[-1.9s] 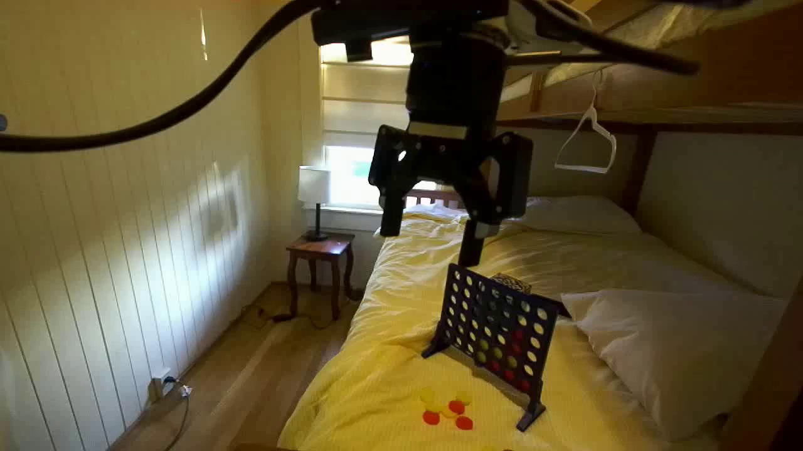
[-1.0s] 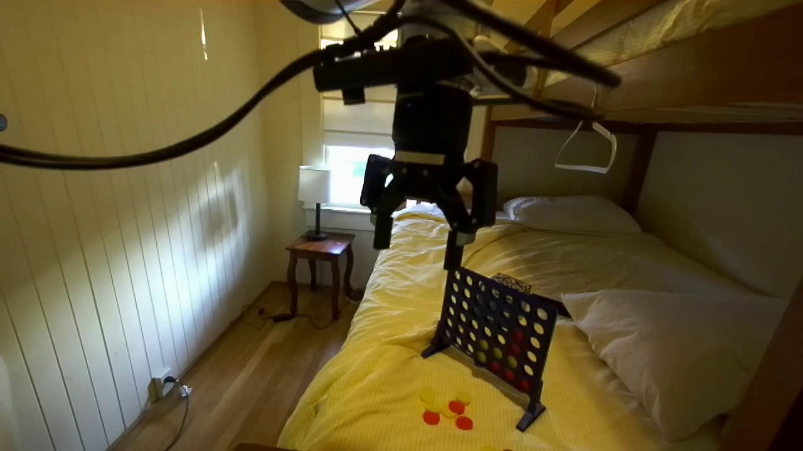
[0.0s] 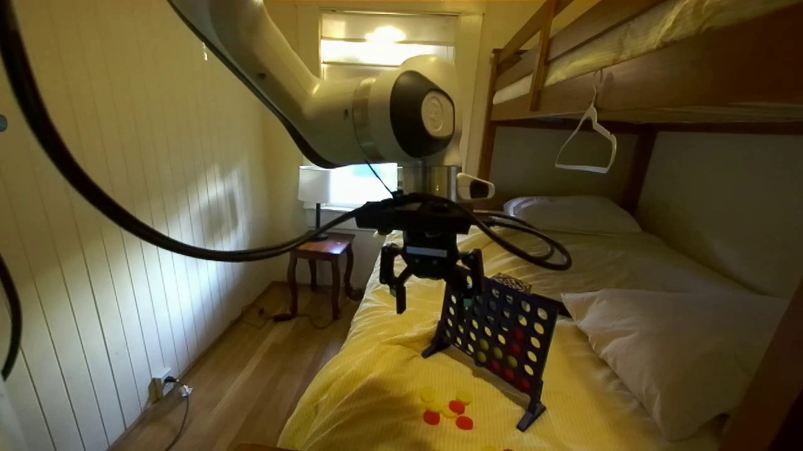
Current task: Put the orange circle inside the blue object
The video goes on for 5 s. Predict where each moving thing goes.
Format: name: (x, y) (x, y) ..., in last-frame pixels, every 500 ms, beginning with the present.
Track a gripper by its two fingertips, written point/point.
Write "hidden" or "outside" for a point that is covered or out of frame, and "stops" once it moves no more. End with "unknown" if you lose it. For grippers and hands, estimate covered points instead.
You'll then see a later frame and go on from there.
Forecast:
gripper: (462, 320)/(407, 312) (461, 322)/(406, 315) (454, 346)/(403, 338) (454, 364)/(407, 358) (456, 379)/(411, 372) (456, 381)/(412, 373) (439, 391)/(398, 380) (438, 397)/(399, 383) (442, 392)/(404, 379) (440, 397)/(412, 387) (441, 396)/(418, 388)

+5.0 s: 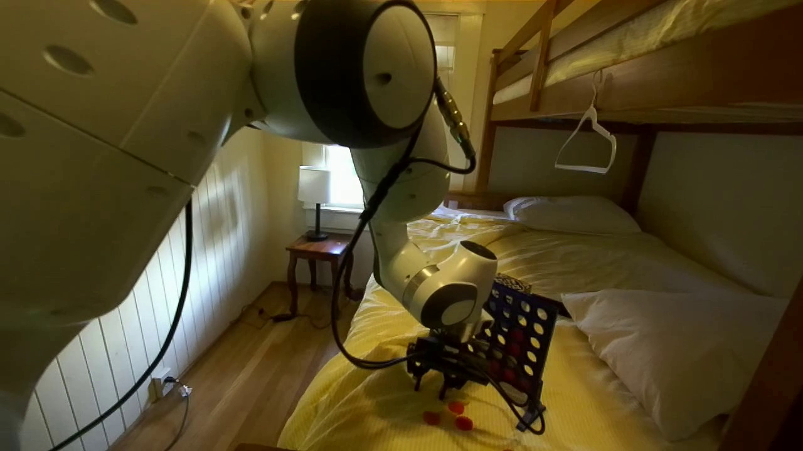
yellow-orange disc: (427, 393) (427, 393) (427, 393) (427, 395) (428, 397) (428, 397) (429, 396) (443, 390) hidden hidden (513, 328)
gripper: (441, 396)/(418, 388) (432, 394)/(430, 393) (437, 397)/(422, 392) (442, 401)/(411, 391) (436, 401)/(421, 397) (437, 401)/(422, 396) (438, 399)/(423, 394) (456, 392)/(441, 386) (483, 384)/(466, 379) (503, 364)/(486, 359) (514, 329)/(497, 326)

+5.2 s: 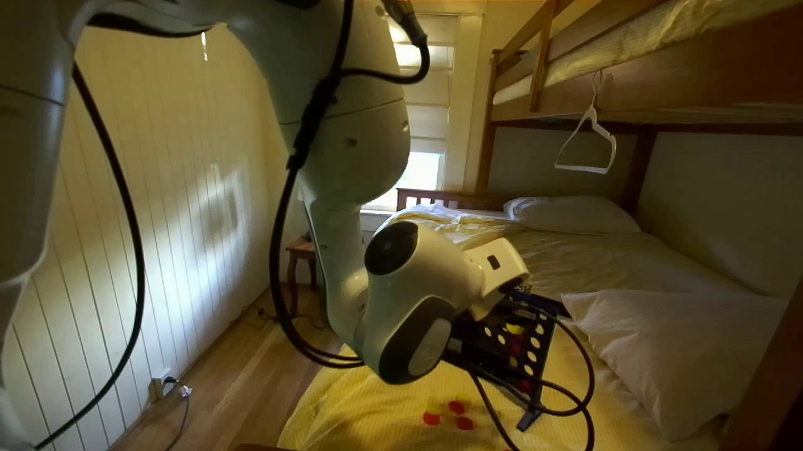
gripper: (526, 322)/(509, 317) (536, 317)/(518, 311) (539, 310)/(521, 305) (550, 312)/(532, 305) (567, 316)/(547, 309) (565, 307)/(547, 300) (562, 298)/(544, 292) (562, 290)/(544, 284) (561, 285)/(543, 280) (560, 285)/(542, 280) (555, 292)/(537, 286)

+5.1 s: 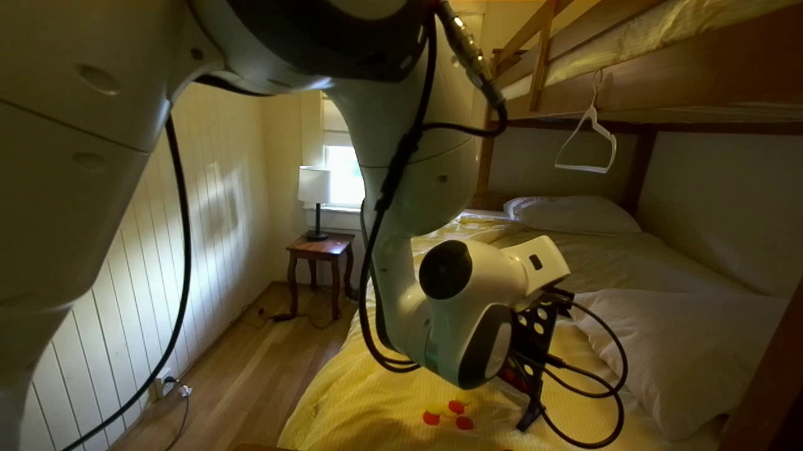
gripper: (554, 294)/(537, 289) (555, 295)/(538, 290) (556, 294)/(539, 289) (556, 292)/(539, 286) (555, 296)/(539, 290) (556, 298)/(539, 292) (555, 299)/(538, 294) (559, 302)/(534, 294) (570, 306)/(525, 291) (577, 301)/(530, 285) (592, 313)/(541, 291)

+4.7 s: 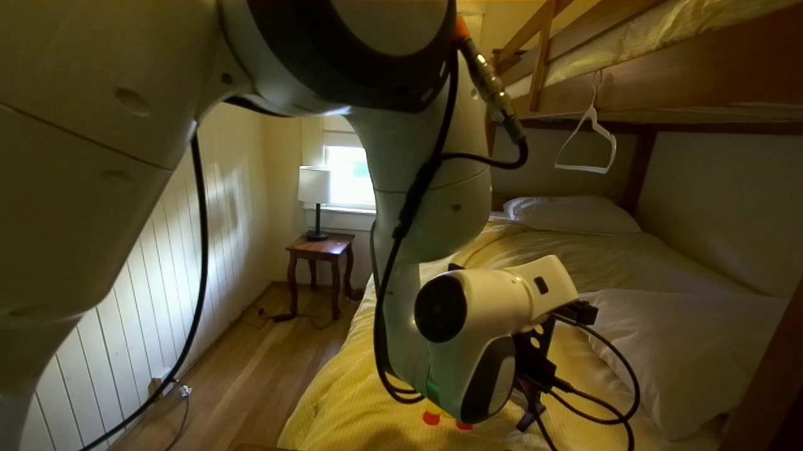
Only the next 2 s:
gripper: (579, 305)/(532, 287) (591, 319)/(540, 296) (566, 346)/(515, 321) (554, 369)/(505, 340) (533, 382)/(487, 352)

